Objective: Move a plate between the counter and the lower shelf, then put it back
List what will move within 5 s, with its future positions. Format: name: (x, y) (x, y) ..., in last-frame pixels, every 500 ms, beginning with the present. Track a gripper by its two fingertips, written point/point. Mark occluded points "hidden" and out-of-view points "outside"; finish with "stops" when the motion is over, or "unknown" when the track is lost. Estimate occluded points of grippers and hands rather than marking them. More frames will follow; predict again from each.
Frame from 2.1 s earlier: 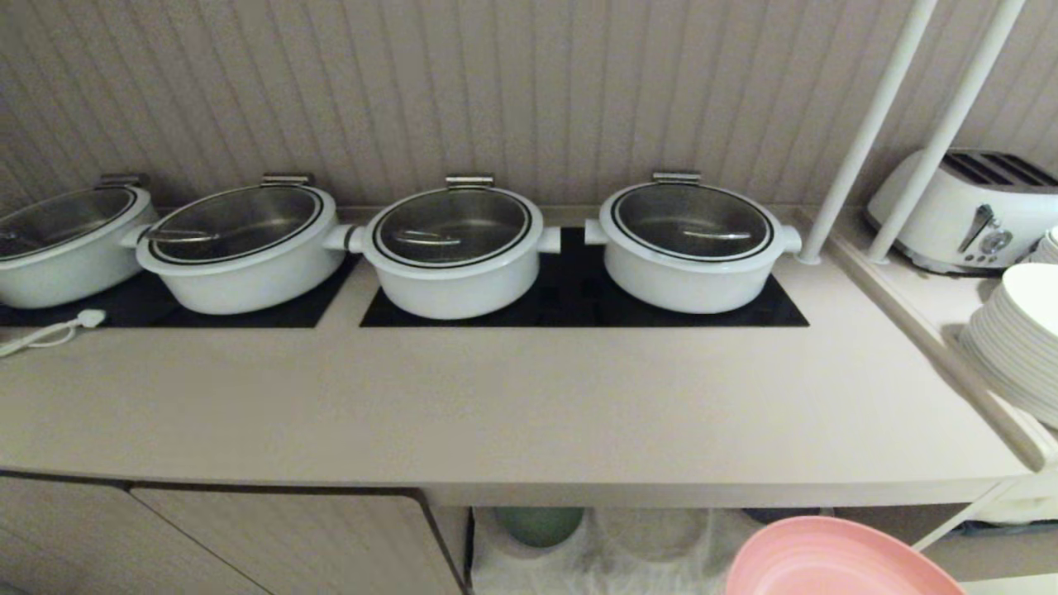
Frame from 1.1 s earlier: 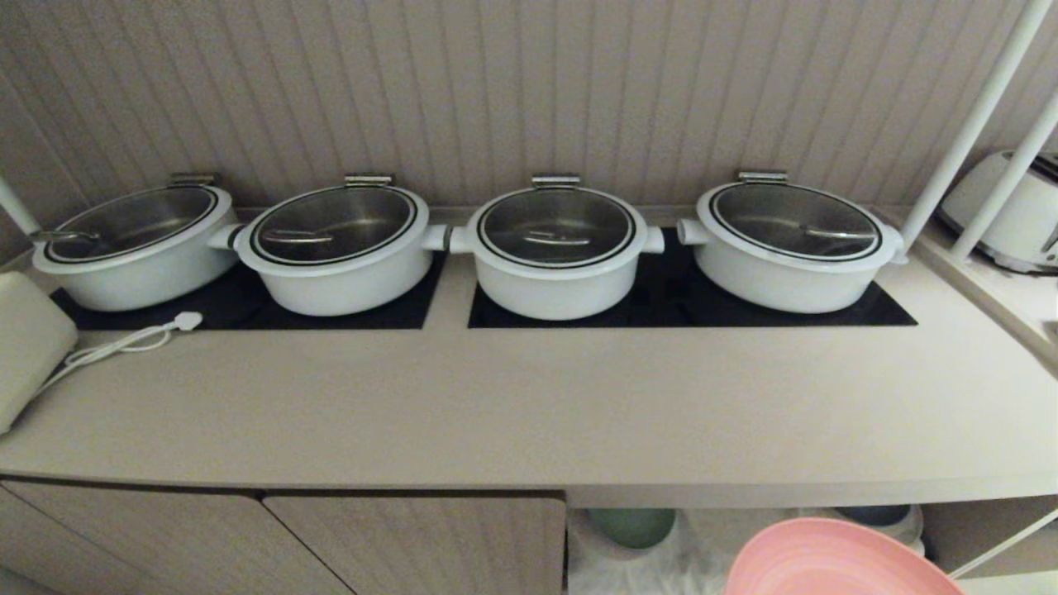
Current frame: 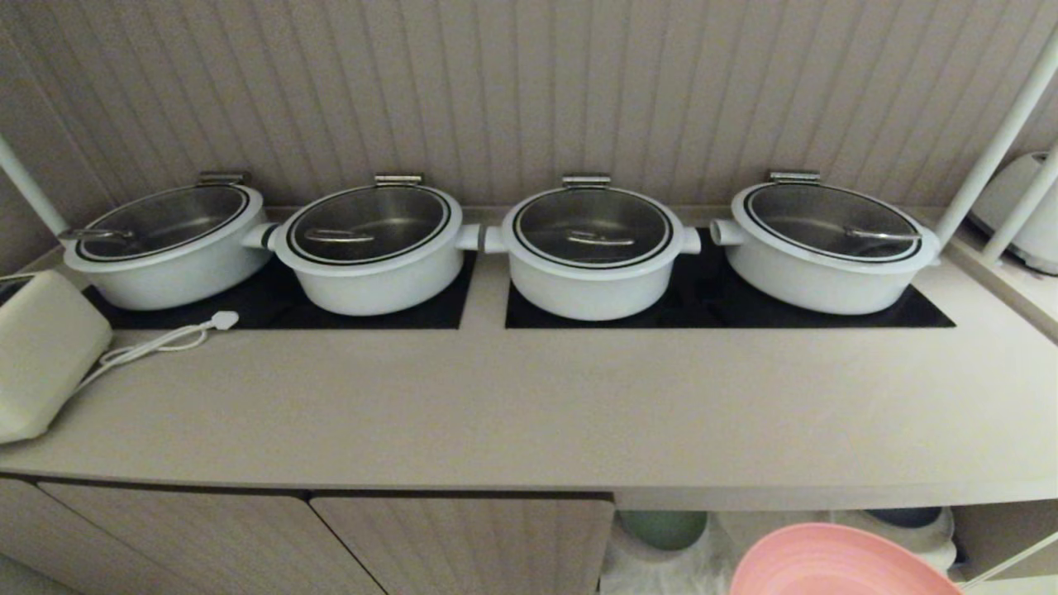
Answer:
pink plate: (853, 593) (845, 593) (840, 593) (830, 575) (810, 546) (769, 505) (709, 458) (662, 421) (641, 406) (628, 398) (624, 397)
robot's right gripper: outside outside outside outside outside (874, 541)/(878, 542) (794, 472)/(797, 474) (725, 415)/(727, 416) (697, 402)/(699, 404) (687, 404)/(689, 405) (684, 409)/(687, 410)

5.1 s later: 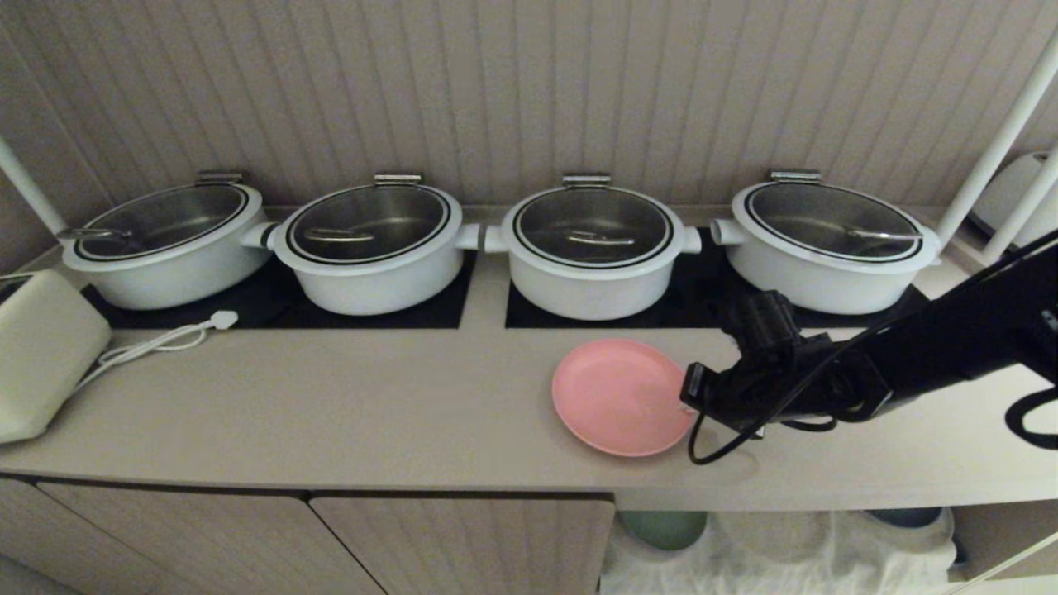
robot's right gripper: (684, 410)/(686, 411) (680, 405)/(685, 408) (663, 396)/(702, 415) (662, 387)/(714, 414) (675, 383)/(732, 409) (732, 398)/(734, 399) (790, 424)/(793, 425) (921, 446)/(924, 447) (1038, 524)/(1042, 524) outside outside

